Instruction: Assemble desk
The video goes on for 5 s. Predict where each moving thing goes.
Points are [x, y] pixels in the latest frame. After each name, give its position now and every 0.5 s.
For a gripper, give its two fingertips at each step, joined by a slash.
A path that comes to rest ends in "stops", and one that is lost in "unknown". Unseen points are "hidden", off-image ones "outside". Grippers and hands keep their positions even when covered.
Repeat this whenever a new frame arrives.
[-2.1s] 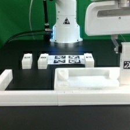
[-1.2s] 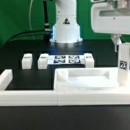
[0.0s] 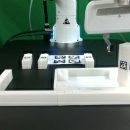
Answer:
gripper: [115, 51]/outside [116, 52]/outside [119, 53]/outside [123, 53]/outside [121, 52]/outside [123, 52]/outside [123, 52]/outside [116, 50]/outside [117, 52]/outside [117, 53]/outside [118, 54]/outside

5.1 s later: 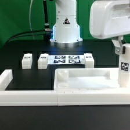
gripper: [121, 53]/outside [123, 53]/outside [123, 52]/outside [123, 52]/outside [125, 51]/outside [123, 51]/outside [116, 53]/outside [118, 53]/outside [120, 55]/outside [126, 54]/outside [125, 54]/outside

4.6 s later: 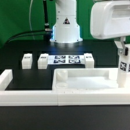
white desk leg: [126, 66] [126, 66] [126, 65] [122, 65] [121, 64] stops
white desk top: [91, 81] [91, 80] [91, 80] [89, 79] stops
gripper: [125, 54]/outside [124, 54]/outside [121, 54]/outside [113, 53]/[125, 55] [112, 42]/outside [110, 34]/outside [103, 33]/[129, 31] [98, 36]/[124, 34] [79, 45]/[101, 44] [77, 49]/[98, 48] [79, 52]/[99, 52]

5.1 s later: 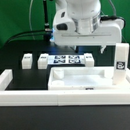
white desk leg: [89, 61] [89, 61] [89, 61] [89, 61] [89, 61] [89, 61] [89, 61] hidden [85, 53] [86, 49] [85, 46]
gripper: [79, 52]/[99, 52] [77, 52]/[96, 52] [78, 55]/[97, 55] [78, 57]/[96, 57] [78, 59]/[96, 60] [78, 60]/[95, 60] [81, 61]/[93, 61] [83, 61]/[91, 61] [81, 48]/[89, 47] [82, 49]/[91, 48] [80, 41]/[89, 40]

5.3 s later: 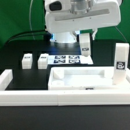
white desk leg: [121, 64] [121, 64] [121, 64] [121, 64] [121, 64] [121, 64] [121, 64] [121, 64] [119, 64] stops
white desk leg: [85, 45] [79, 41] [68, 43] [63, 46] [59, 51] [55, 55] [55, 57] [56, 60] [55, 62] stops
gripper: [80, 41]/[89, 39] [72, 31]/[83, 29] [63, 35]/[74, 34] [58, 35]/[69, 34] [52, 43]/[63, 42] [49, 43]/[60, 43] [49, 44]/[61, 44] [51, 48]/[62, 48] [50, 51]/[61, 51] [45, 51]/[65, 52] [41, 45]/[67, 44]

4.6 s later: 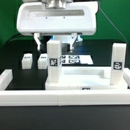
white desk leg: [118, 64] [118, 64] [118, 64] [118, 64] [118, 64] [118, 64] [115, 65] [117, 64] [123, 63] [125, 62] [125, 62]
white desk leg: [54, 62] [54, 62] [54, 62] [54, 62] [54, 62] [54, 62] [51, 62] [53, 62] [58, 62] [66, 62] [62, 63]
white desk top: [86, 79] [86, 79] [86, 79] [86, 79] [86, 79] [86, 79] [83, 79] [85, 79] [90, 78] [92, 78] [92, 78]
gripper: [45, 51]/[65, 51] [40, 43]/[66, 42] [40, 48]/[66, 47] [40, 51]/[65, 48] [40, 49]/[66, 49] [41, 50]/[62, 50] [45, 51]/[56, 50] [46, 51]/[56, 51] [53, 50]/[59, 52] [65, 50]/[66, 53] [68, 50]/[67, 53]

